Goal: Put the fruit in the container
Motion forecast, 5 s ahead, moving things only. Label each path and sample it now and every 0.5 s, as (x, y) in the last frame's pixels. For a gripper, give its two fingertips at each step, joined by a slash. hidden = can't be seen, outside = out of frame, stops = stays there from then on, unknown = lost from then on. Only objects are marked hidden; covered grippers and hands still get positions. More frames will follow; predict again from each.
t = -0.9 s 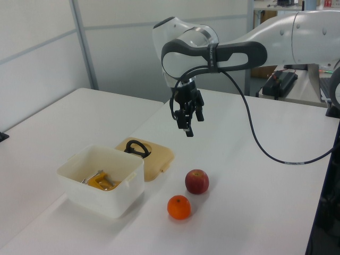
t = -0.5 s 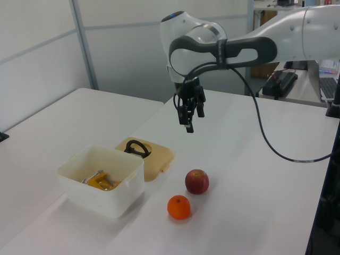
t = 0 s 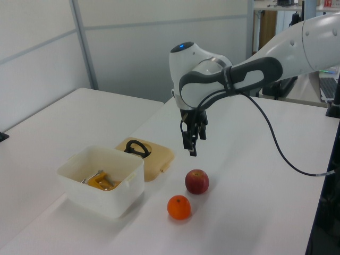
red apple: (197, 182) (197, 182) (197, 184) (176, 159) (145, 160) (127, 169) (127, 180) stops
orange: (179, 207) (179, 207) (179, 207) (179, 207) (179, 207) (179, 207) (179, 207) (179, 207) (179, 207) (173, 199) (144, 172)
gripper: (203, 140)/(194, 155) (203, 163)/(195, 179) (201, 174)/(195, 189) (182, 152)/(175, 165) (146, 129)/(134, 140) (134, 136)/(119, 149) (172, 154)/(160, 170) (190, 184)/(182, 203) (187, 195)/(181, 216) (184, 198)/(179, 214) (159, 167)/(152, 183)

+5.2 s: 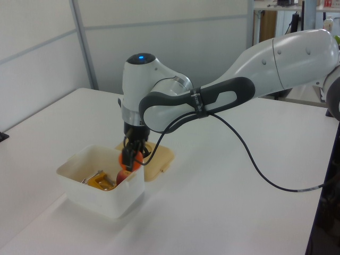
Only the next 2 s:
orange: (131, 159) (121, 174) hidden hidden hidden
gripper: (141, 156)/(132, 170) (131, 149)/(118, 163) (171, 133)/(160, 149) (187, 127)/(176, 142) (191, 125)/(179, 140)

